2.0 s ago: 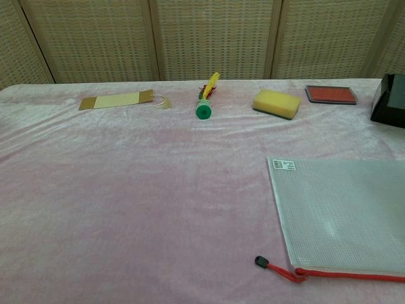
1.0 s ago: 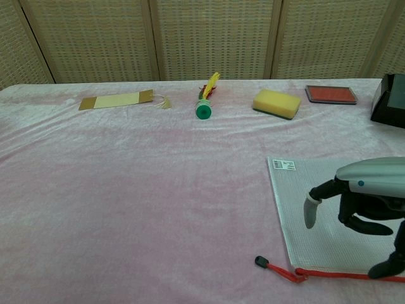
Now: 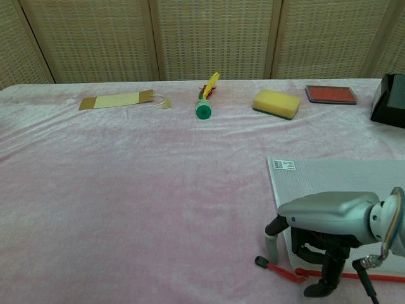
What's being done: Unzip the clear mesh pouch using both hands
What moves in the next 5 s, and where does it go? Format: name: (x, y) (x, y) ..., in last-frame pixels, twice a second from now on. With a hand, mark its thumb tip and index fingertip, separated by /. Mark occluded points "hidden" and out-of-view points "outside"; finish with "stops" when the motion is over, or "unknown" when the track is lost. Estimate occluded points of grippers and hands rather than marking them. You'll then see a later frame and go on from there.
clear mesh pouch with red zipper: (370, 215) (370, 215) (370, 215) (370, 215) (370, 215) (367, 214) (340, 203) (296, 188) (271, 181) (267, 181) (265, 180)
left robot hand: outside outside outside outside outside outside outside outside outside (62, 130)/(93, 53) (104, 135)/(134, 71)
right robot hand: (305, 293)/(275, 263) (306, 302)/(278, 276) (303, 297)/(283, 275) (291, 282)/(285, 274) (291, 284)/(288, 277) (282, 273)/(281, 267) (249, 213)/(249, 206) (203, 124)/(204, 118) (177, 79)/(179, 72) (180, 76)/(182, 69) (177, 76)/(180, 69)

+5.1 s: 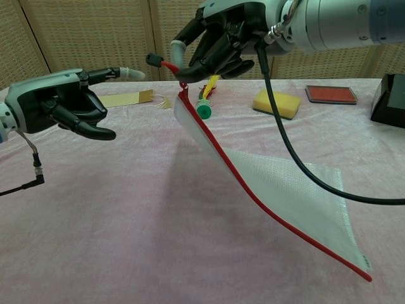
clear mesh pouch with red zipper: (265, 180) (265, 179) (264, 178) (262, 178) (257, 176) (243, 160) (223, 142) (218, 122) (204, 99) (190, 74) (180, 55)
left robot hand: (115, 136)/(144, 76) (141, 137)/(177, 96) (163, 135)/(195, 97) (174, 130)/(196, 107) (178, 108)/(189, 107) (177, 80)/(185, 82) (174, 56)/(180, 59) (171, 32)/(177, 37) (164, 5)/(170, 9) (147, 0)/(154, 0) (123, 0)/(130, 0)
right robot hand: (177, 76)/(179, 69) (171, 73)/(173, 67) (172, 70)/(175, 64) (178, 67)/(181, 61) (183, 64)/(186, 57) (194, 62)/(195, 54) (206, 79)/(204, 68) (215, 90)/(213, 80) (233, 102)/(231, 93) (249, 103)/(246, 93) (265, 103)/(262, 93)

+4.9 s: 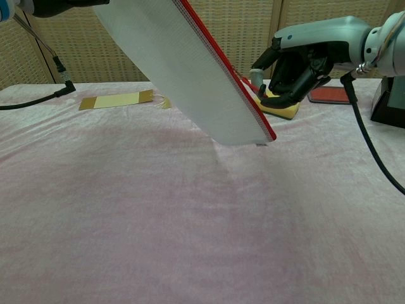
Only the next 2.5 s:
clear mesh pouch with red zipper: (182, 58) (172, 46) (167, 40) (159, 49) (122, 121) (81, 208)
left robot hand: (127, 0)/(135, 0) (104, 0)/(112, 0) (95, 0)/(103, 0) (87, 0)/(100, 0) (79, 0)/(101, 0) outside
right robot hand: (261, 102)/(259, 92) (278, 106)/(276, 98) (290, 111)/(287, 103) (300, 118)/(284, 93) (327, 112)/(288, 53) (353, 95)/(312, 22)

